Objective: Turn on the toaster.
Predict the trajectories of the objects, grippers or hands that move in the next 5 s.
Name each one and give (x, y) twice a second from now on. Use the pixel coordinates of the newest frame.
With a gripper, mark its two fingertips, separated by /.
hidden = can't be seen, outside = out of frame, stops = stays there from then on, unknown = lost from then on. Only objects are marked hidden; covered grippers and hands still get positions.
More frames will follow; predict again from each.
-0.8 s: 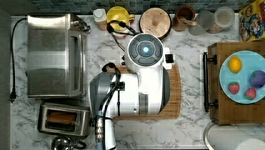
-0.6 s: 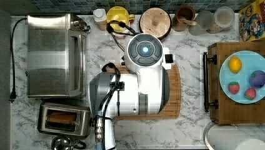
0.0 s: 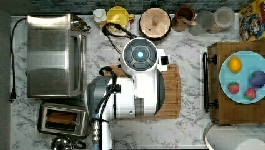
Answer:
gripper: (136, 71)/(133, 69) (125, 81)/(121, 79) (105, 92)/(101, 91) (102, 102)/(98, 101) (105, 115)/(101, 115) (103, 122)/(100, 123) (99, 122)/(95, 122) (96, 123)/(92, 123) (96, 123)/(93, 124) (97, 122)/(93, 122) (99, 120)/(96, 120)

